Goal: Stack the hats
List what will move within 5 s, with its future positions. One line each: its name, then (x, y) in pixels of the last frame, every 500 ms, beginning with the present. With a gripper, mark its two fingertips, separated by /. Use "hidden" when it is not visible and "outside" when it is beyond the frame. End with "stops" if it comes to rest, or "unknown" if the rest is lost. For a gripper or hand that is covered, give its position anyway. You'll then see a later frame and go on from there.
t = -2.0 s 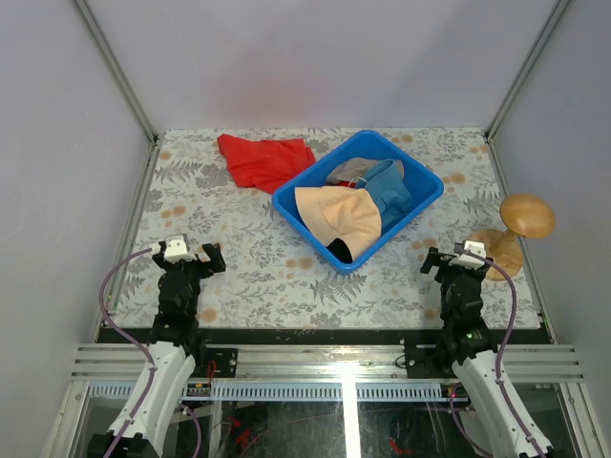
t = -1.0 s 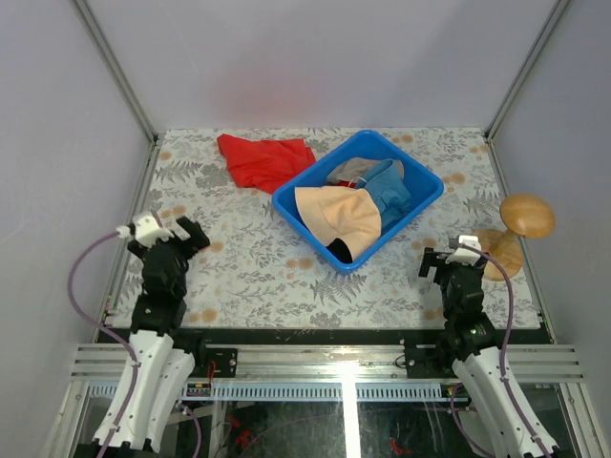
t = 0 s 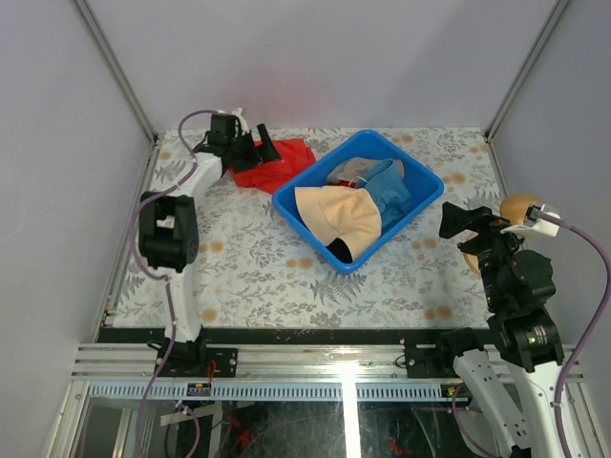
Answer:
red cloth: (265, 161) (265, 162) (214, 163) (201, 163) stops
blue plastic bin: (357, 198) (357, 198) (357, 198) (357, 198) (357, 198) (357, 198) (357, 198) (353, 188) (297, 169) (289, 155) (298, 156)
blue bucket hat: (385, 194) (385, 194) (385, 194) (385, 194) (385, 194) (385, 193) (385, 193) (378, 177) (313, 149) (303, 133) (313, 134)
cream bucket hat: (341, 219) (341, 219) (341, 219) (341, 219) (341, 219) (340, 218) (340, 217) (341, 206) (296, 185) (292, 169) (300, 171)
grey hat: (364, 174) (364, 174) (364, 174) (364, 174) (364, 174) (364, 173) (365, 173) (352, 161) (283, 146) (274, 134) (282, 134)
dark red hat: (357, 194) (357, 194) (357, 194) (357, 194) (357, 194) (357, 193) (357, 193) (350, 182) (292, 163) (284, 149) (293, 150)
robot's left gripper: (255, 165)/(278, 156) (268, 161)/(288, 151) (217, 160)/(235, 145) (229, 145)/(250, 132) (246, 189)/(271, 182) (262, 197)/(288, 191) (275, 194)/(280, 192) (277, 193)/(278, 193) (235, 205)/(236, 203) (236, 189)/(237, 187) (244, 193)/(245, 192)
robot's right gripper: (446, 202)/(478, 213) (455, 202)/(488, 214) (426, 201)/(457, 215) (421, 211)/(452, 227) (394, 210)/(421, 221) (388, 219)/(414, 227) (392, 229)/(419, 235) (392, 235)/(419, 241) (386, 234)/(412, 242) stops

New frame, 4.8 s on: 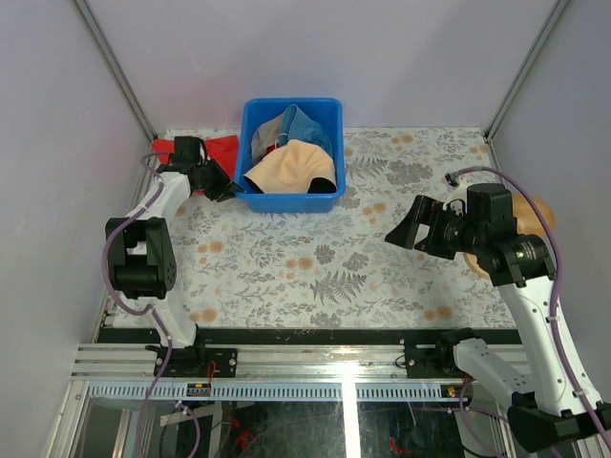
blue plastic bin: (290, 155) (310, 157) (315, 161) (315, 161) (315, 161) (316, 161) (318, 160) (323, 158) (325, 160) (338, 170) (354, 166)
blue bucket hat: (305, 133) (325, 136) (333, 140) (333, 140) (333, 140) (333, 140) (335, 139) (339, 137) (342, 140) (361, 156) (381, 160)
cream bucket hat: (293, 169) (311, 174) (315, 176) (315, 177) (315, 177) (316, 177) (318, 176) (323, 175) (323, 176) (328, 187) (334, 178)
grey hat: (275, 134) (294, 135) (302, 137) (302, 137) (302, 137) (302, 137) (305, 137) (308, 135) (312, 137) (336, 146) (365, 143)
dark red hat: (285, 149) (305, 153) (311, 155) (311, 156) (311, 156) (312, 156) (314, 155) (318, 153) (320, 154) (336, 165) (355, 161)
robot's left gripper: (240, 192)/(242, 190) (256, 191)/(257, 190) (245, 179)/(250, 175) (265, 206)/(265, 206) (283, 210)/(283, 210) (285, 207)/(285, 207) (291, 210)/(291, 210) (294, 209)/(294, 209) (293, 208)/(293, 208) (274, 186)/(274, 186) (252, 171)/(252, 171)
robot's right gripper: (387, 237)/(414, 244) (382, 231)/(409, 239) (390, 224)/(419, 232) (405, 227)/(405, 227) (373, 178)/(385, 181) (357, 161)/(369, 165) (351, 160)/(363, 163) (368, 152)/(383, 155) (372, 166)/(376, 167) (386, 206)/(391, 210) (374, 195)/(376, 200)

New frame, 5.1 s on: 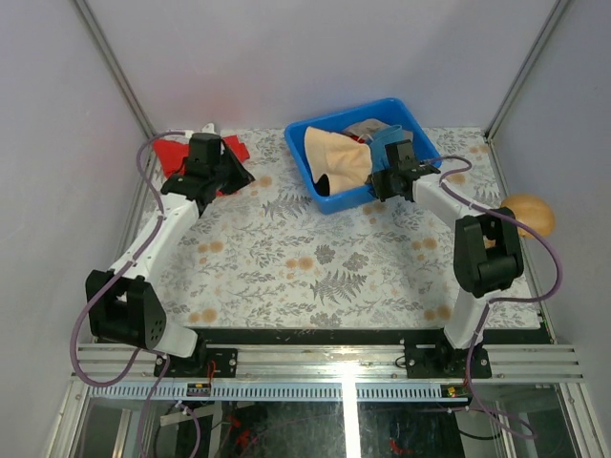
blue plastic bin: (362, 155) (358, 151) (356, 149) stops
blue bucket hat: (387, 152) (382, 153) (379, 153) (377, 152) stops
cream bucket hat: (336, 160) (334, 153) (333, 149) (331, 145) stops
wooden hat stand: (511, 237) (511, 237) (511, 237) (511, 237) (511, 237) (511, 237) (511, 237) (511, 237) (510, 237) (494, 236) (471, 235)
robot's left gripper: (254, 178)/(254, 178) (298, 210)/(298, 210) (325, 197)/(325, 197) (329, 190)/(329, 190) (323, 180)/(323, 180) (301, 157)/(327, 152) (311, 159)/(330, 155) (295, 171)/(315, 168) (294, 180)/(315, 176) (294, 185)/(316, 180) (292, 185)/(315, 181)
robot's right gripper: (369, 184)/(370, 189) (353, 164)/(360, 181) (404, 174)/(405, 176) (422, 205)/(422, 205) (423, 180)/(423, 180) (426, 169)/(428, 171) (462, 159)/(494, 178) (519, 190)/(547, 213) (549, 208)/(570, 235) (542, 216)/(559, 243) (511, 215)/(524, 240)

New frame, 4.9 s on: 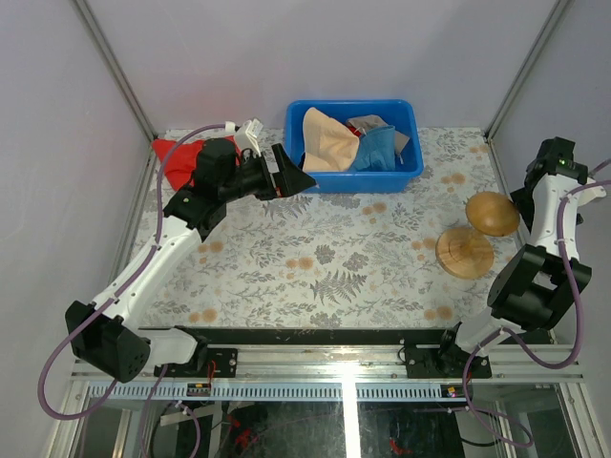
wooden hat stand: (478, 235) (451, 236) (421, 239) (402, 241) (399, 241) (399, 241) (399, 241) (381, 237) (371, 235) stops
robot's left gripper: (293, 185)/(315, 181) (290, 188)/(313, 184) (284, 192)/(308, 187) (274, 189)/(298, 182) (269, 191)/(294, 183) (267, 191)/(293, 183) (261, 190)/(286, 182) (263, 177)/(288, 167) (267, 164)/(292, 154) (252, 164)/(278, 155) (246, 164)/(273, 155)
robot's right gripper: (522, 214)/(535, 239) (488, 213)/(501, 239) (437, 213)/(450, 238) (403, 210)/(414, 235) (408, 208)/(420, 233) (428, 250)/(430, 253) (426, 261)/(427, 264) (407, 263)/(409, 265) (396, 255)/(398, 258) (411, 159)/(428, 175) (384, 148)/(406, 158)

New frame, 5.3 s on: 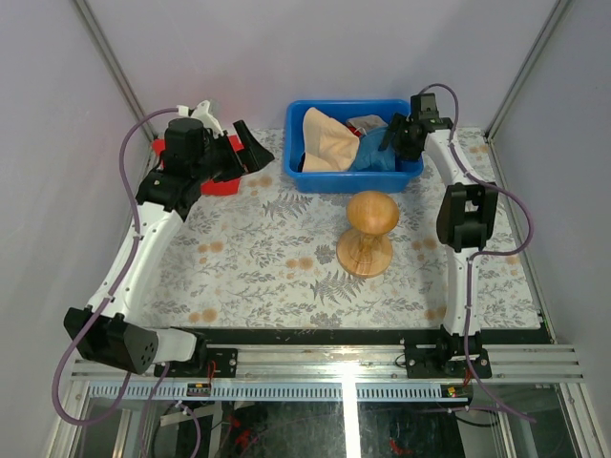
blue bucket hat: (373, 152) (370, 148) (370, 140) (376, 132) (378, 137) (378, 137) (378, 137) (381, 134) (390, 126) (397, 130) (391, 169)
robot's left gripper: (245, 165)/(272, 156) (249, 168)/(276, 158) (248, 167)/(275, 157) (248, 168)/(275, 159) (250, 178)/(276, 168) (249, 178)/(275, 167) (248, 178)/(274, 168) (246, 179)/(272, 168) (249, 173)/(274, 161) (265, 176)/(287, 161) (293, 197)/(310, 181)
robot's right gripper: (380, 150)/(398, 158) (376, 142)/(376, 142) (374, 116)/(374, 119) (386, 96)/(391, 115) (409, 121)/(426, 133) (397, 155)/(414, 164) (392, 151)/(407, 160) (398, 152)/(399, 153) (405, 125)/(405, 125) (407, 93)/(407, 93) (406, 117)/(406, 117)

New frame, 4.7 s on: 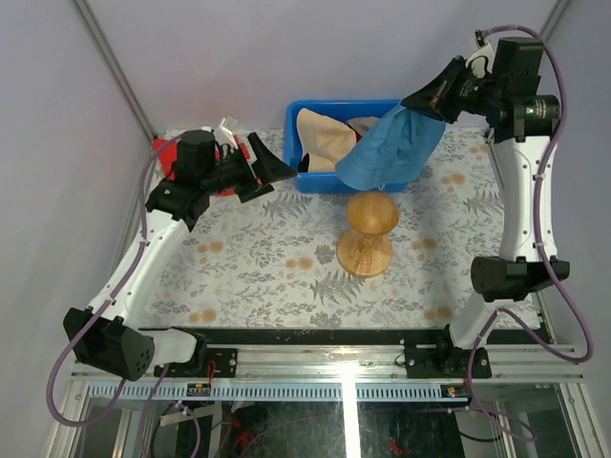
blue bucket hat: (392, 149) (391, 187) (383, 201) (366, 208) (360, 217) (360, 220) (360, 220) (362, 223) (365, 227) stops
robot's left gripper: (277, 187)/(296, 172) (297, 195)/(312, 180) (296, 213)/(311, 200) (291, 215)/(306, 203) (290, 220)/(305, 207) (287, 233)/(304, 219) (306, 216)/(319, 207) (325, 213)/(327, 212) (322, 232)/(322, 232) (319, 242)/(319, 241) (318, 239)/(322, 234)
robot's right gripper: (403, 102)/(403, 102) (408, 138)/(408, 138) (384, 187)/(384, 187) (381, 194)/(381, 194) (373, 209)/(379, 214) (384, 193)/(404, 205) (420, 197)/(441, 210) (420, 212)/(441, 225) (421, 223)/(441, 237) (418, 219)/(436, 234) (411, 204)/(423, 219)

